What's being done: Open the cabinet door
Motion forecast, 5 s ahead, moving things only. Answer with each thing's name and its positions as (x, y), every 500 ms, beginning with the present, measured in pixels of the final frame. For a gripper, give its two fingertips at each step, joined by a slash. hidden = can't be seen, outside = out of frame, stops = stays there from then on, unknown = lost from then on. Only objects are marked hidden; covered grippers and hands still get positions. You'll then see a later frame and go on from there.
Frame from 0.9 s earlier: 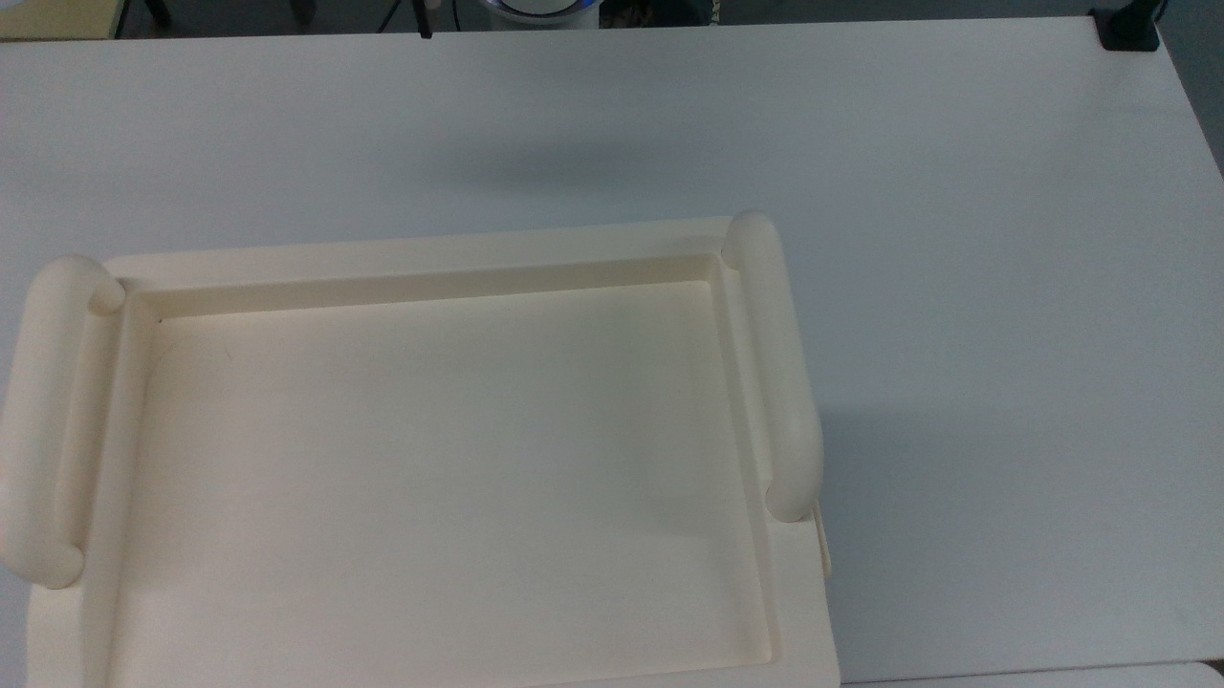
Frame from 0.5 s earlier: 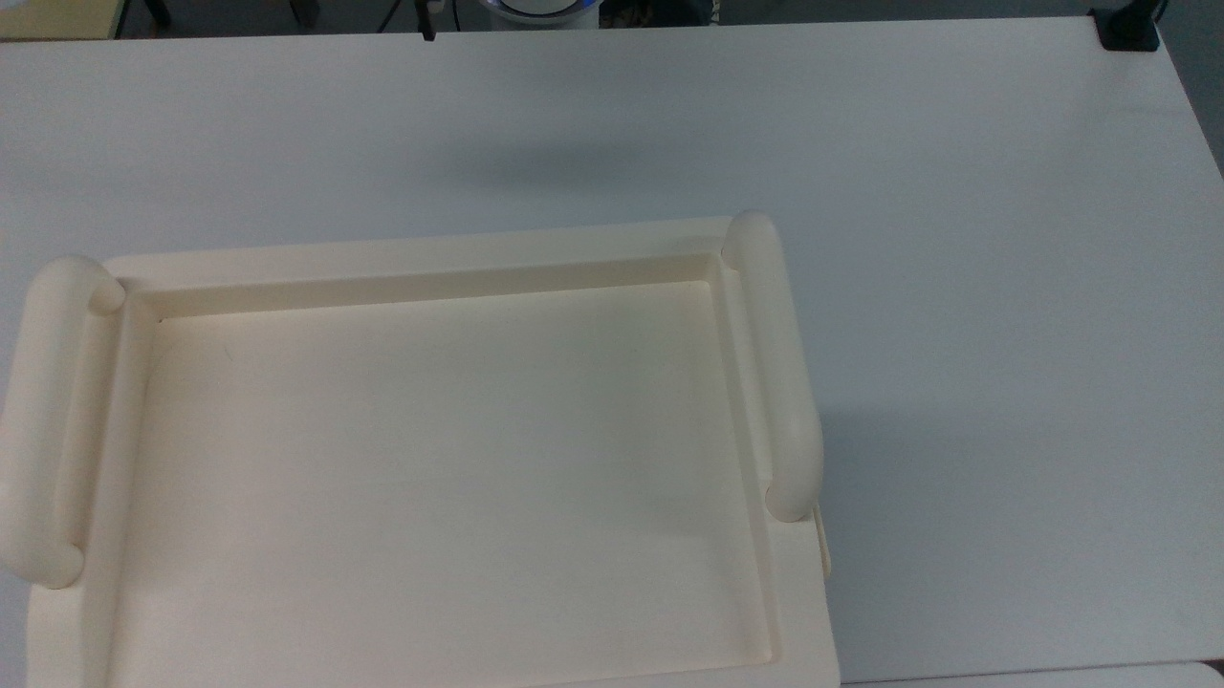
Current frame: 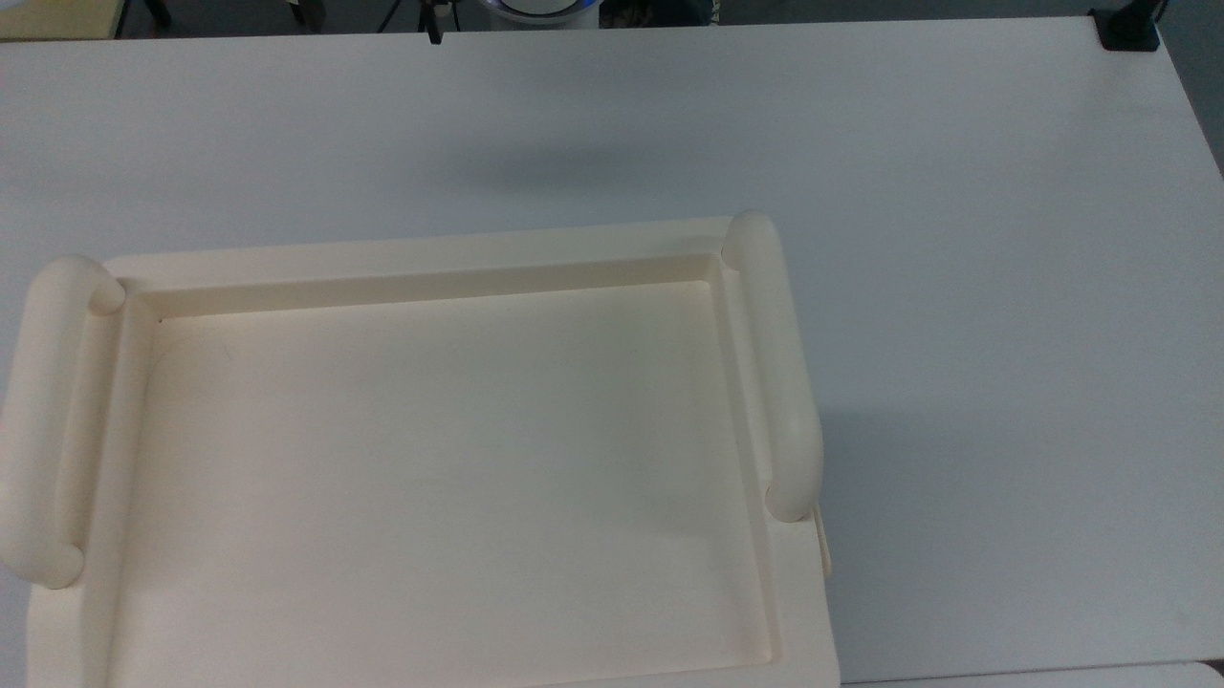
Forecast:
cream cabinet door: hidden hidden hidden hidden hidden hidden hidden (463, 296) (434, 252) (380, 207) (339, 185)
gripper: (326, 37)/(435, 47) (418, 125)/(531, 124) (478, 232)/(599, 222) (544, 270)/(668, 255) (590, 331)/(689, 320) (613, 341)/(662, 337) (630, 339)/(651, 338) (617, 285)/(638, 284) (476, 173)/(577, 172) (368, 23)/(480, 33) (333, 11)/(443, 20)

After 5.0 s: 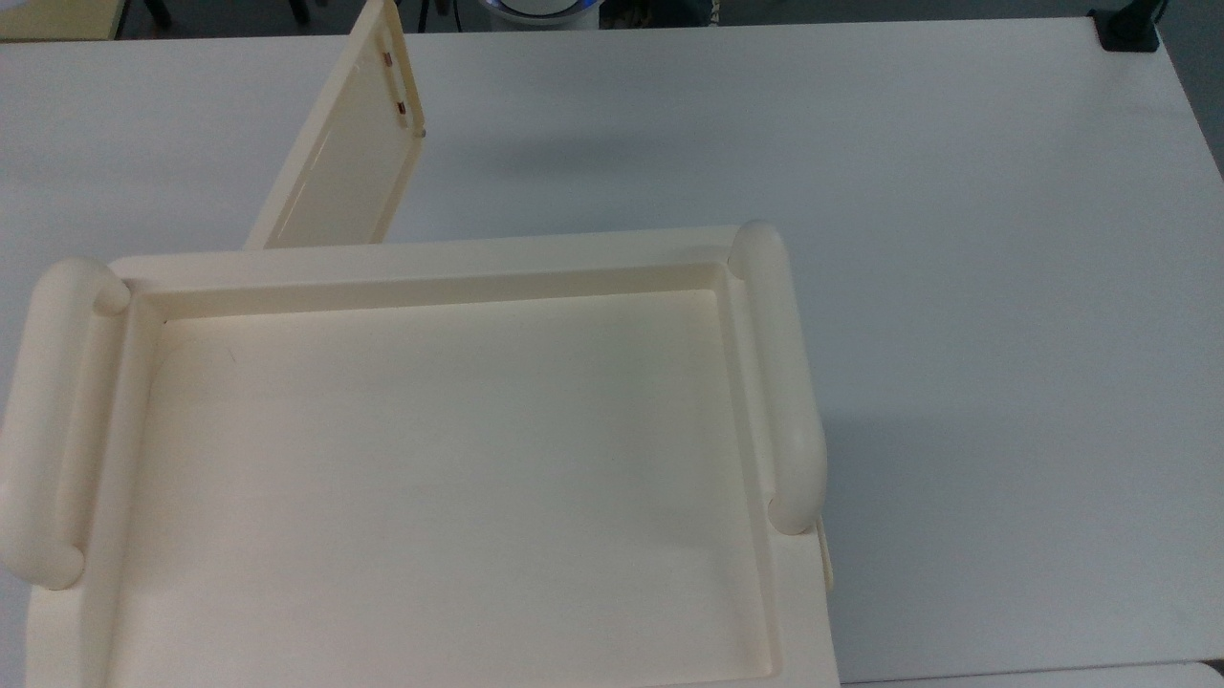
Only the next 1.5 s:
cream cabinet door: (335, 183) (309, 176) stops

